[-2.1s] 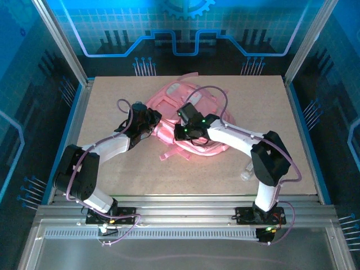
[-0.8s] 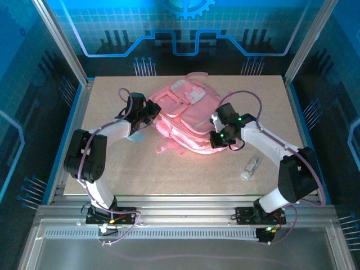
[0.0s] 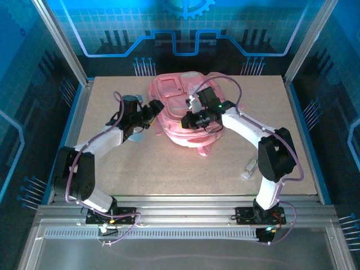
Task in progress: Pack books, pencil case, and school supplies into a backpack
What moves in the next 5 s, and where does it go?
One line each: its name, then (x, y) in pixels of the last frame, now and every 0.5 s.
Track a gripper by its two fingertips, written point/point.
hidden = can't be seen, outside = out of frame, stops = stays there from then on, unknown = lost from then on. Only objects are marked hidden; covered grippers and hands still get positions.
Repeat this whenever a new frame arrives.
robot's left gripper: (154, 114)/(163, 104) (169, 117)/(169, 117) (167, 117)/(168, 117) (162, 111)/(164, 110) (144, 113)/(157, 103) (153, 136)/(164, 123) (165, 129)/(165, 129) (166, 127)/(166, 127) (167, 123)/(167, 123) (160, 126)/(168, 120) (158, 130)/(158, 130)
robot's right gripper: (182, 124)/(182, 124) (174, 131)/(174, 131) (207, 138)/(208, 138) (214, 125)/(214, 125) (193, 130)/(193, 130) (182, 136)/(182, 136) (186, 138)/(186, 138) (209, 117)/(209, 117) (212, 116)/(212, 116) (205, 113)/(219, 109) (181, 114)/(197, 115)

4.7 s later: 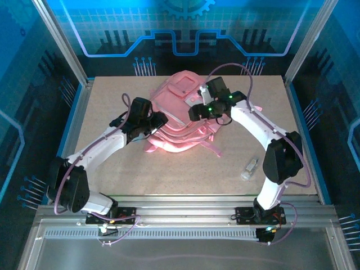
pink backpack: (184, 111) (185, 111) (186, 111) (186, 111) (187, 111) (187, 110) (187, 110) (187, 111) (190, 114) (195, 119) (193, 118)
robot's left gripper: (159, 122)/(165, 117) (159, 133)/(159, 133) (168, 134)/(168, 134) (167, 133)/(169, 131) (173, 133)/(184, 133) (178, 129)/(187, 129) (181, 129)/(181, 129) (171, 126)/(171, 126) (182, 128)/(182, 128) (205, 129)/(205, 129) (204, 134)/(204, 134)
robot's right gripper: (193, 113)/(207, 111) (178, 115)/(194, 119) (172, 126)/(187, 132) (184, 120)/(196, 124) (190, 122)/(196, 126) (188, 122)/(189, 122) (190, 121)/(190, 121) (197, 119)/(197, 119) (207, 110)/(211, 113) (216, 115)/(224, 122) (212, 121)/(217, 128)

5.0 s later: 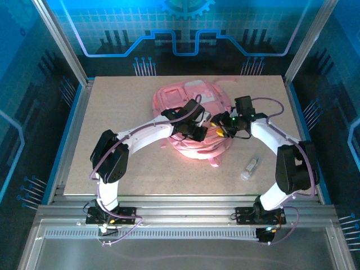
small clear plastic bottle: (250, 168) (250, 168) (250, 168) (250, 168) (250, 168) (250, 168) (249, 164) (254, 148) (254, 141) (254, 138) (246, 133)
robot's left gripper: (204, 134)/(204, 134) (190, 136)/(190, 136) (167, 122)/(167, 122) (150, 109)/(162, 114) (152, 112)/(171, 112) (159, 114)/(178, 114) (162, 111)/(180, 111) (181, 104)/(197, 115) (190, 117)/(199, 130) (196, 119)/(196, 119) (195, 111)/(195, 111)
robot's right gripper: (212, 121)/(217, 128) (212, 125)/(212, 125) (212, 120)/(213, 120) (209, 116)/(218, 121) (238, 133)/(257, 142) (242, 160)/(259, 171) (246, 162)/(254, 167) (251, 138)/(258, 144) (251, 134)/(258, 140) (251, 133)/(258, 139) (244, 128)/(249, 134)

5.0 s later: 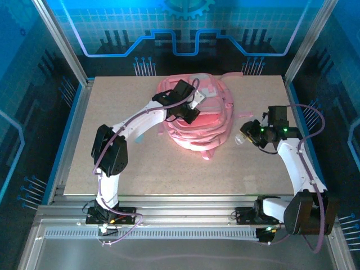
pink backpack: (196, 111) (195, 112) (193, 111) (191, 111) (190, 110) stops
small clear plastic bottle: (246, 133) (218, 118) hidden hidden hidden hidden hidden hidden hidden hidden hidden
light blue sticky note pad: (136, 136) (136, 136) (136, 136) (136, 136) (136, 136) (136, 136) (136, 136) (135, 136) (134, 138) (134, 128) (157, 117)
robot's left gripper: (195, 111)/(195, 111) (197, 101)/(197, 101) (195, 98)/(195, 98) (196, 101)/(196, 101) (192, 108)/(197, 110) (147, 118)/(164, 114) (121, 134)/(136, 124) (125, 137)/(137, 126) (126, 137)/(133, 131) (126, 126)/(131, 120) (153, 114)/(157, 107)
robot's right gripper: (244, 128)/(249, 134) (215, 114)/(219, 119) (198, 102)/(205, 112) (200, 106)/(206, 113) (218, 112)/(234, 122) (223, 110)/(239, 120) (220, 112)/(235, 122) (220, 117)/(235, 127) (220, 116)/(235, 126) (202, 119)/(217, 126) (172, 114)/(185, 118)

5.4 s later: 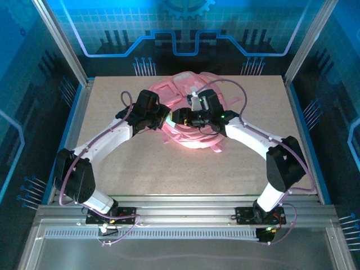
pink backpack: (188, 110) (188, 110) (188, 110) (188, 110) (189, 112) (191, 113) (193, 115) (196, 117) stops
light blue sticky note pad: (170, 119) (172, 120) (223, 112) (247, 124) (238, 122) (229, 121) (218, 120) (208, 120) hidden hidden hidden
robot's left gripper: (164, 116)/(168, 109) (163, 120)/(171, 107) (187, 104)/(201, 102) (195, 113)/(207, 122) (197, 115)/(197, 115) (205, 112)/(205, 112) (207, 109)/(207, 109) (207, 105)/(208, 106) (206, 105)/(217, 104) (165, 112)/(177, 108) (155, 125)/(167, 119)
robot's right gripper: (171, 115)/(179, 118) (175, 115)/(175, 115) (228, 111)/(228, 111) (251, 123)/(252, 124) (249, 125)/(249, 126) (224, 118)/(225, 119) (205, 115)/(205, 116) (208, 112)/(213, 119) (221, 115)/(229, 122) (196, 130)/(206, 134) (180, 114)/(194, 115)

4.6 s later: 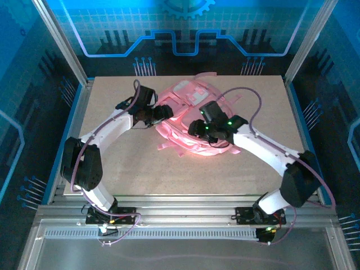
robot's left gripper: (159, 117)/(171, 113) (156, 125)/(167, 119) (159, 123)/(170, 117) (160, 120)/(171, 114) (166, 116)/(171, 113) (168, 120)/(168, 120) (170, 123)/(170, 123) (171, 125)/(171, 125) (169, 124)/(169, 124) stops
robot's right gripper: (192, 128)/(202, 132) (180, 117)/(195, 117) (190, 132)/(205, 128) (196, 131)/(211, 130) (188, 130)/(200, 134) (191, 132)/(202, 136) (192, 128)/(205, 134) (193, 129)/(204, 135) (207, 127)/(216, 132) (189, 122)/(203, 127) (197, 131)/(212, 133)

